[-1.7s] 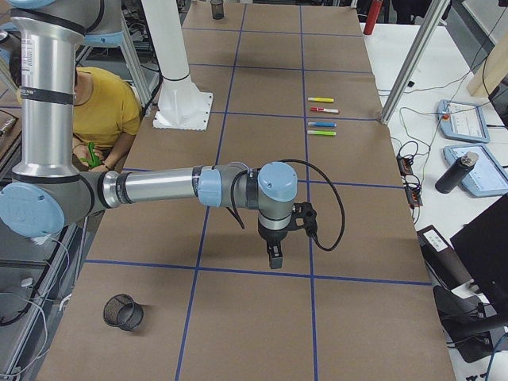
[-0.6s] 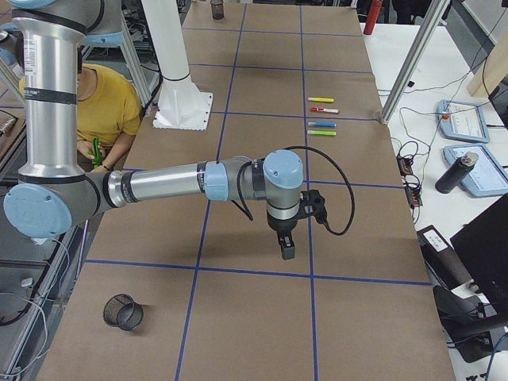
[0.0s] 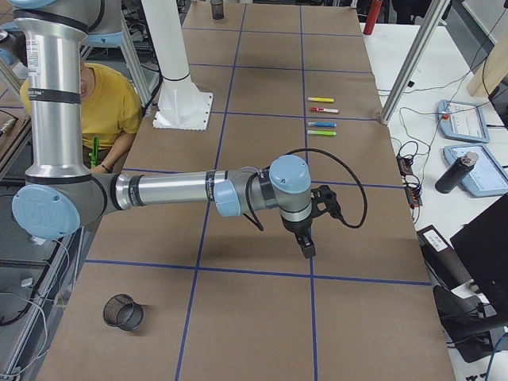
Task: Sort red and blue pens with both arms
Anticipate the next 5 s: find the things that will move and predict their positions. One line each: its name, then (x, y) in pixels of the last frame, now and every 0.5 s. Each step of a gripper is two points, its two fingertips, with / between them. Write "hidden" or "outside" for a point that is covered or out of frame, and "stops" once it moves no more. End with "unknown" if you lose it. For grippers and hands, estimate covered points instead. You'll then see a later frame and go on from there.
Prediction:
left gripper: (310, 257)/(310, 253) (310, 253)/(309, 249) (309, 248)/(309, 244) (309, 243)/(308, 239) stops
right gripper: outside outside outside (300, 67)/(303, 61) (304, 79)/(307, 74) (310, 94)/(311, 89) (314, 108)/(314, 103) (314, 111)/(314, 106) stops

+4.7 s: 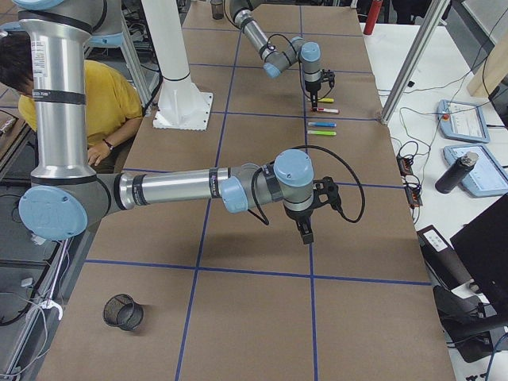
red and white pen: (325, 110) (325, 110) (325, 110) (325, 110) (327, 106) (322, 86) (314, 60) (310, 47) hidden hidden hidden
right gripper: (314, 111)/(314, 109) (314, 111)/(314, 108) (314, 111)/(314, 108) (314, 110)/(314, 108) (316, 107)/(316, 104) (310, 87)/(311, 84) (303, 61)/(304, 59) (299, 48)/(300, 45) outside outside outside

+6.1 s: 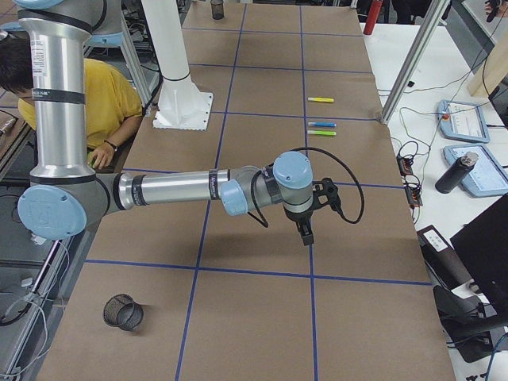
left gripper: (309, 244)/(308, 240) (310, 244)/(309, 240) (311, 243)/(311, 239) (312, 242)/(312, 238) (313, 240)/(312, 237) stops

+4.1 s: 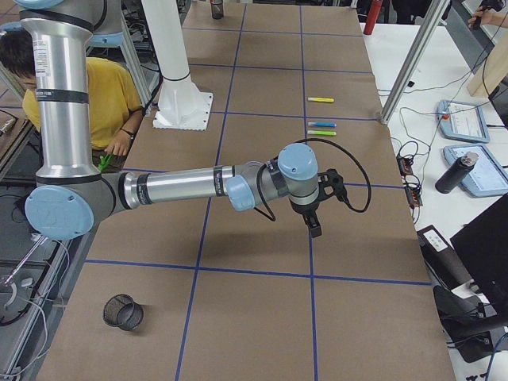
left gripper: (317, 237)/(316, 233) (316, 238)/(316, 234) (316, 239)/(315, 235) (316, 240)/(315, 236) (314, 245)/(313, 241) (311, 249)/(311, 246) (310, 244)/(309, 240) (309, 218)/(309, 214) (310, 171)/(310, 166) (312, 150)/(313, 145) (315, 129)/(316, 124)

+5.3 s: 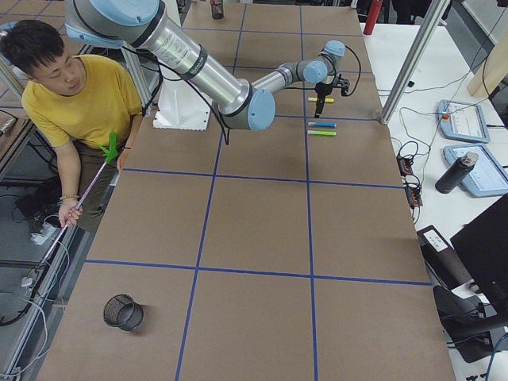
left gripper: (316, 118)/(317, 113) (314, 121)/(315, 116) (312, 123)/(313, 118) (310, 126)/(311, 120) (309, 127)/(310, 122) (309, 129)/(310, 123) (309, 129)/(309, 123) (309, 127)/(309, 123) (309, 125)/(309, 122) (310, 123)/(310, 120) (310, 122)/(311, 118)

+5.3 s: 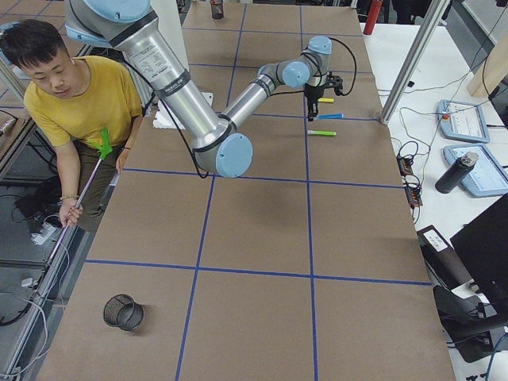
blue pen: (327, 117) (325, 144) (307, 181) (262, 224) (199, 262) (145, 291) (129, 276) (130, 274) (131, 280) (126, 282) (119, 283)
left gripper: (310, 121)/(312, 117) (308, 150)/(309, 147) (287, 191)/(289, 187) (242, 232)/(244, 228) (180, 263)/(181, 259) (127, 284)/(128, 280) (117, 257)/(117, 253) (125, 253)/(124, 248) (127, 262)/(127, 258) (122, 265)/(122, 261) (115, 266)/(115, 262)

